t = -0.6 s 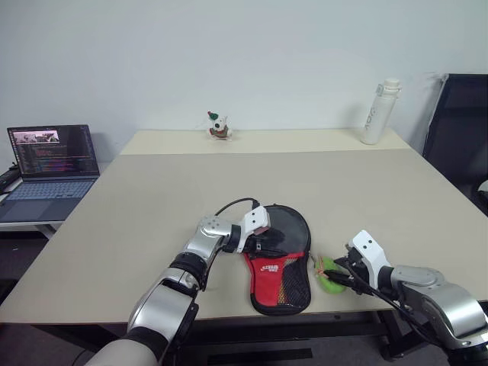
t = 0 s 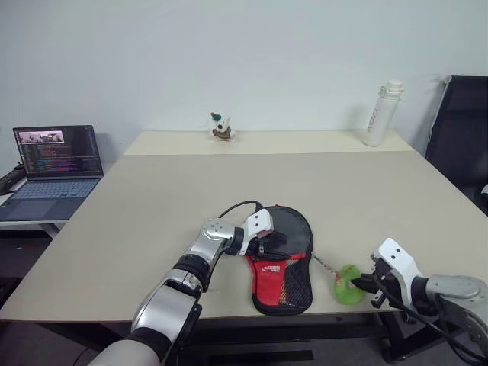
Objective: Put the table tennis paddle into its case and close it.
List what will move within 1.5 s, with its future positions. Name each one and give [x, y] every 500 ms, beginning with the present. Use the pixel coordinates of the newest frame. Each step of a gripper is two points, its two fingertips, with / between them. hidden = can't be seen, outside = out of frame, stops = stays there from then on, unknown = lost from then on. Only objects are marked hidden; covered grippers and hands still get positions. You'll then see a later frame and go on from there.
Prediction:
green plush zipper charm: [349, 284] [337, 333] [328, 345] [319, 328]
right gripper: [351, 280]/[354, 284] [340, 333]/[343, 337] [335, 337]/[335, 362] [329, 319]/[326, 362]

